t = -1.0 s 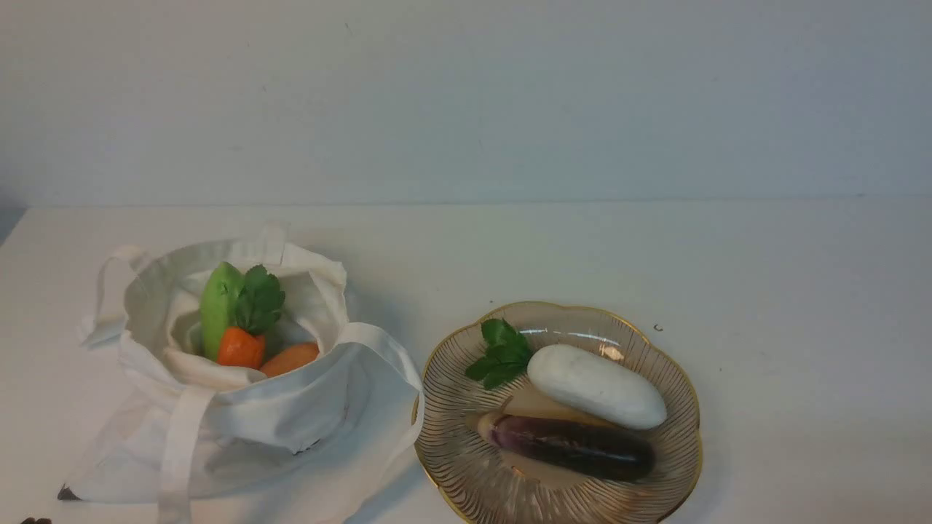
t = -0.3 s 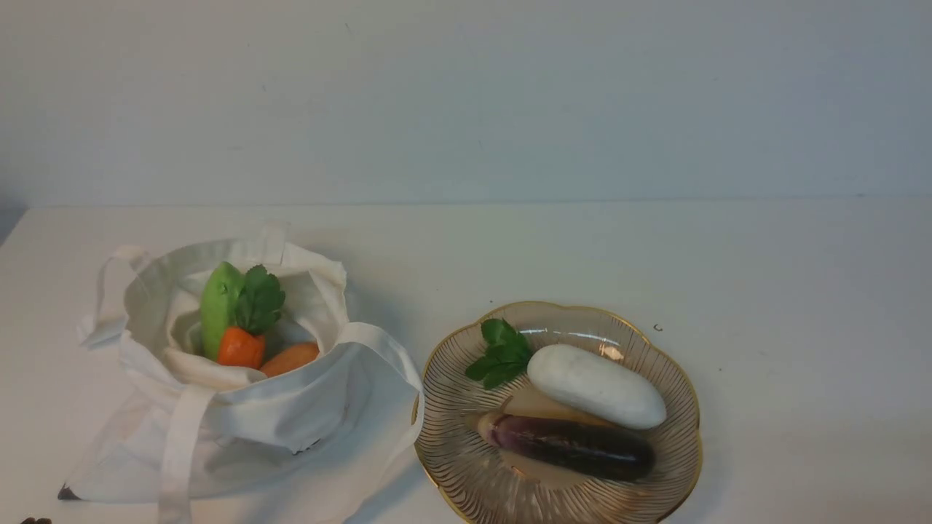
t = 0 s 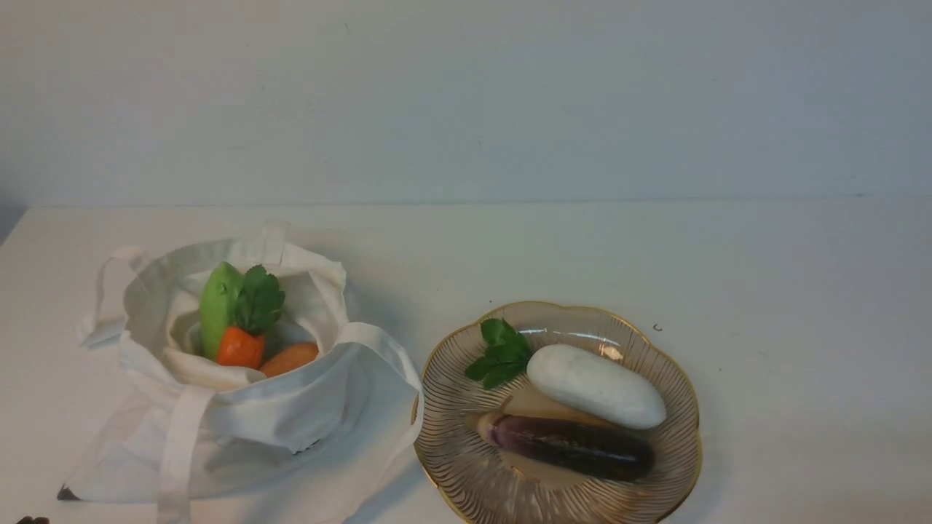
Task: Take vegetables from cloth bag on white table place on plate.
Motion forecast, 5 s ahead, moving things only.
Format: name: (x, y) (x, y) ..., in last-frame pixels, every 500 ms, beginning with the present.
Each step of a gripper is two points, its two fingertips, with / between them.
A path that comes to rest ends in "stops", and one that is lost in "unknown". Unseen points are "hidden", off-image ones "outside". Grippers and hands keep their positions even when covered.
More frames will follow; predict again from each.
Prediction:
green gourd: (221, 313) (221, 313) (221, 313) (221, 313) (221, 313) (218, 314) (197, 302) (173, 287) (186, 302) (205, 323) (223, 286)
orange carrot with green leaves: (246, 332) (246, 332) (246, 332) (246, 332) (246, 332) (245, 335) (235, 322) (222, 304) (237, 311) (257, 326) (252, 324)
robot's left gripper: outside outside outside (159, 269)/(159, 269) (208, 246)/(228, 251) (218, 273)/(257, 282) (190, 208)/(223, 217) (150, 161)/(188, 173) (194, 253)/(226, 261) (197, 279)/(252, 293) (178, 264)/(216, 279)

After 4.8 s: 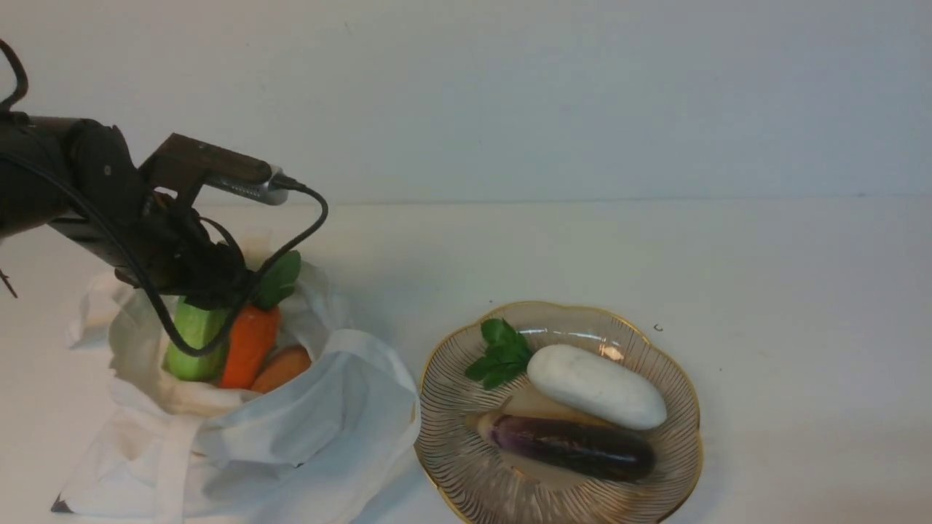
green gourd: (201, 323) (257, 231) (429, 331) (534, 445) (564, 485) stops
robot's left gripper: (193, 284)/(230, 296) (180, 190)/(223, 205) (527, 336)/(561, 369) (521, 360)/(571, 409) (419, 262)/(428, 268) outside outside outside outside outside outside

